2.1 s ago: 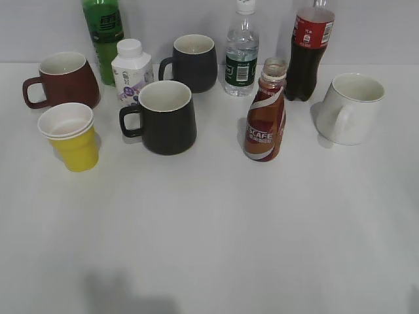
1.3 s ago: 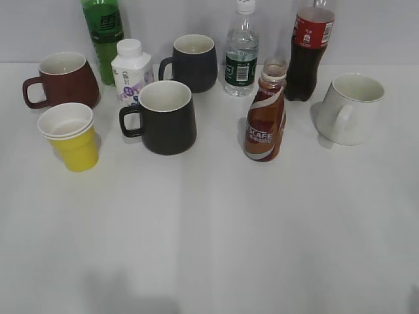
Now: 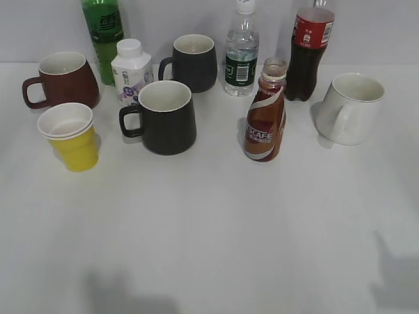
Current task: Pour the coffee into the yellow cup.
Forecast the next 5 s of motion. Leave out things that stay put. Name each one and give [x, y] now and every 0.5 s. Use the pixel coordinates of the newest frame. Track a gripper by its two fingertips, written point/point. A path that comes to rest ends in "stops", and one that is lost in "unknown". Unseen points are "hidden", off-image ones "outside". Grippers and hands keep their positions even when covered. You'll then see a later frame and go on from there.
yellow paper cup: [69, 137] [69, 137] [69, 137] [69, 137] [69, 137] [69, 136] [69, 132] [72, 128] [73, 133] [73, 140] [84, 152]
robot's left gripper: outside outside outside outside/[9, 156] [13, 154]/[53, 161] [48, 165]/[84, 172] [58, 133]/[92, 142] [77, 125]/[105, 133] [79, 128]/[101, 135] [83, 138]/[104, 149] [103, 147]/[120, 164]
robot's right gripper: outside outside [383, 89]/outside [354, 92]/[397, 79] [354, 92]/[397, 78] [354, 92]/[397, 78] [347, 103]/[389, 89] [344, 100]/[385, 87] [300, 109]/[334, 90] [267, 116]/[303, 97] [254, 120]/[288, 105]

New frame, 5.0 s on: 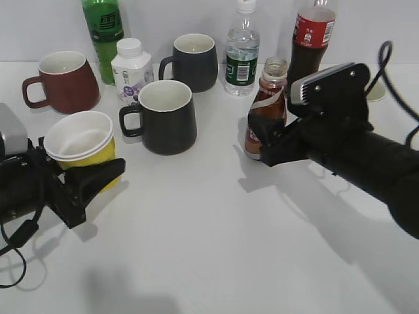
yellow paper cup: [84, 152] [103, 162] [128, 152] [156, 157] [179, 159] [192, 161] [194, 164] [196, 170] [197, 173] stops
brown Nescafe coffee bottle: [266, 111] [265, 111] [260, 107] [256, 101] [251, 92] [245, 86] [240, 87] [237, 90] [235, 91] stops
robot's left gripper: [103, 147]/[120, 164] [123, 156]/[139, 175] [146, 147]/[162, 168] [176, 159]/[191, 179] [194, 159]/[209, 180] [206, 153]/[221, 175] [203, 163]/[217, 185] [206, 166]/[219, 189] [206, 167]/[219, 190] [208, 171]/[221, 195] [209, 171]/[221, 196]
robot's right gripper: [254, 120]/[288, 105] [238, 121]/[269, 109] [232, 117]/[258, 108] [233, 116]/[257, 100] [226, 97]/[246, 69] [223, 97]/[235, 63] [223, 92]/[232, 58] [223, 92]/[229, 58] stops

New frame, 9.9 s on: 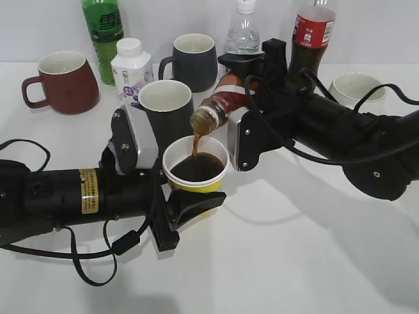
yellow paper cup: [196, 177] [194, 168] [180, 153] [131, 140] [69, 120] [50, 115] [69, 122] stops
brown Nescafe coffee bottle: [232, 94] [240, 85] [257, 72] [270, 72] [276, 83] [277, 84] [277, 84] [277, 84] [276, 89] [274, 98] [276, 107]
robot's left gripper: [209, 173]/[221, 197] [206, 165]/[219, 189] [196, 149]/[212, 170] [146, 138]/[164, 154] [84, 122]/[105, 133] [62, 108]/[84, 115] [83, 124]/[102, 131] [69, 119]/[101, 128] [69, 122]/[100, 131] [54, 149]/[88, 157] [34, 152]/[68, 158]
robot's right gripper: [223, 92]/[224, 60] [217, 95]/[228, 60] [233, 79]/[258, 55] [243, 87]/[271, 73] [250, 96]/[278, 85] [250, 95]/[278, 85] [250, 95]/[278, 85] [250, 95]/[278, 85] [249, 101]/[277, 90] [248, 109]/[275, 99] [248, 116]/[275, 107]

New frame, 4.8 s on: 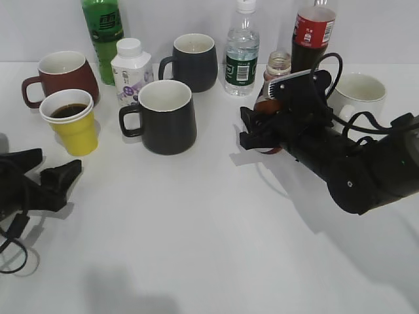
brown Nescafe coffee bottle: [273, 104] [281, 111] [283, 115] stops
robot's left gripper: [43, 157]/[77, 165] [22, 145]/[57, 149] [2, 153]/[40, 152] outside/[11, 172] outside outside stops
robot's right gripper: [247, 113]/[274, 104] [254, 130]/[282, 121] [261, 145]/[294, 135] [273, 169]/[308, 159] [292, 194]/[328, 183] [379, 240]/outside outside stops

